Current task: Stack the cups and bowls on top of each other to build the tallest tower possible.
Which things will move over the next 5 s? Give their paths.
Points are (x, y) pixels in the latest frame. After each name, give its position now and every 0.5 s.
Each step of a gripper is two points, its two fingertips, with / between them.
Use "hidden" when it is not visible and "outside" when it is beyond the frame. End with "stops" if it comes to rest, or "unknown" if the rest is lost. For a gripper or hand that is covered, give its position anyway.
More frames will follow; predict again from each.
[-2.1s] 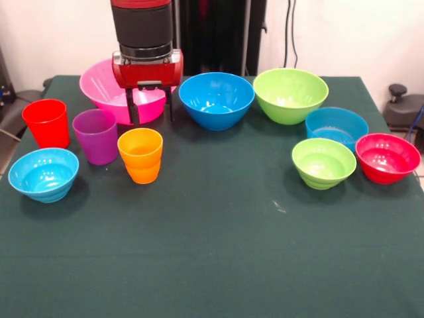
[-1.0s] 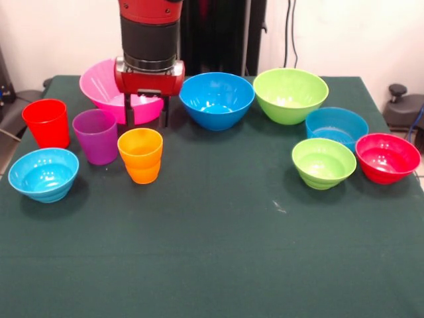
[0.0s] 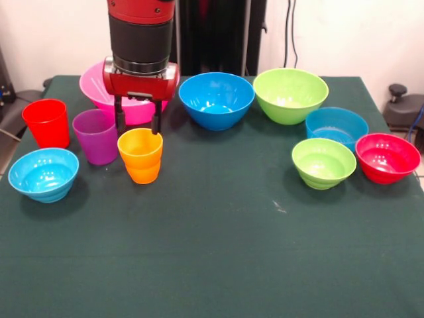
gripper: (155, 133)/(129, 131) (160, 140)/(134, 137) (163, 146)/(138, 144) (168, 148)/(144, 146) (177, 152)/(153, 151) (177, 156)/(154, 154) (173, 155)/(151, 154) (174, 156)/(152, 154) (175, 161)/(153, 159) stops

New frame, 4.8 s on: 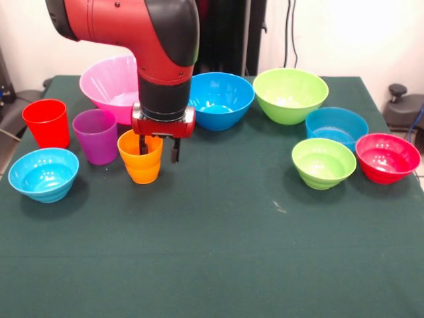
orange cup: (141, 155) (141, 155) (138, 154) (135, 154) (135, 154) (139, 157) (151, 160) (167, 162) (175, 163) (184, 165) (191, 169)
gripper: (174, 162)/(151, 161) (172, 162)/(149, 160) (160, 161)/(158, 161) (158, 162)/(158, 162) (157, 164)/(157, 164) (162, 167)/(162, 167) (173, 170)/(173, 170) (187, 173)/(187, 173) (195, 174)/(195, 174) (202, 177)/(202, 177) (210, 183)/(210, 183)

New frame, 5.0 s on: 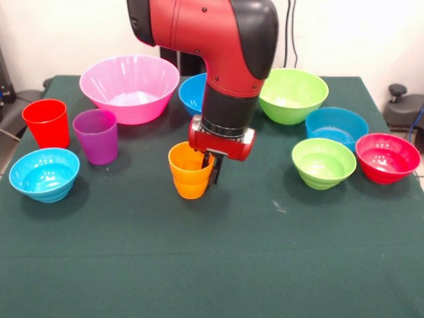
orange cup: (191, 169) (191, 173) (190, 176) (190, 177) (193, 180) (201, 184) (205, 185) (197, 185) (164, 184) (135, 182) (135, 182)
gripper: (210, 183)/(210, 183) (210, 189)/(210, 189) (209, 193)/(209, 193) (209, 195)/(209, 195) (216, 200)/(207, 197) (235, 211)/(212, 204) (234, 211)/(211, 204) (227, 204)/(204, 196) (179, 181)/(157, 172) (158, 174)/(136, 164) (177, 175)/(154, 165)

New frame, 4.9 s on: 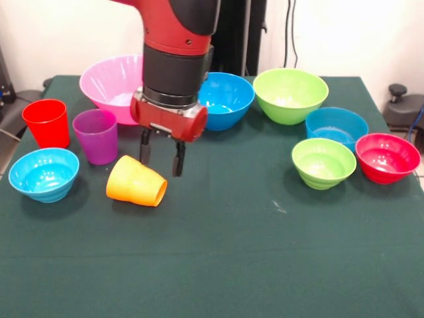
gripper: (172, 174)/(149, 165) (197, 176)/(173, 167) (197, 171)/(173, 162) (196, 154)/(172, 146) (192, 146)/(167, 137) (159, 139)/(135, 129) (140, 134)/(116, 124) (150, 133)/(126, 123) (179, 120)/(153, 111) (188, 107)/(162, 98) (146, 96)/(121, 85)

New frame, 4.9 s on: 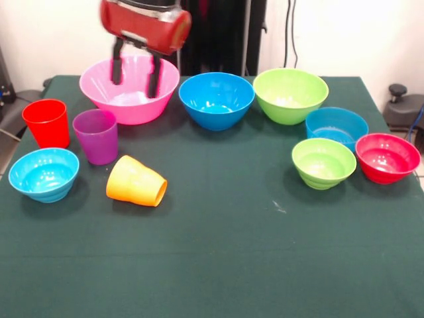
gripper: (147, 96)/(122, 85) (93, 94)/(71, 82) (97, 113)/(75, 102) (117, 135)/(94, 125) (121, 135)/(98, 125) (122, 131)/(99, 122) (131, 126)/(109, 117) (137, 120)/(116, 112) (116, 114)/(96, 105) (103, 112)/(83, 104) (115, 126)/(95, 118)

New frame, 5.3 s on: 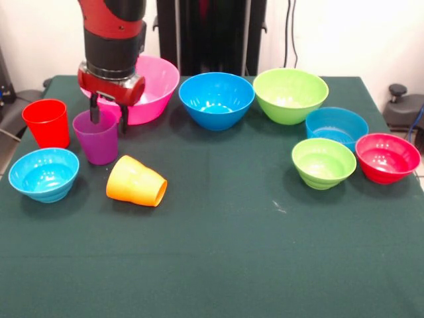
purple cup: (97, 136) (97, 136) (97, 136) (100, 135) (103, 133) (101, 128) (101, 128) (102, 128) (105, 124) (119, 122) (136, 125)
gripper: (122, 132)/(102, 125) (129, 138)/(110, 131) (134, 143)/(114, 136) (138, 145)/(119, 138) (137, 144)/(118, 137) (120, 140)/(120, 140) (120, 141)/(120, 141) (121, 141)/(121, 141) (126, 137)/(126, 137) (135, 132)/(135, 132) (169, 138)/(169, 138)

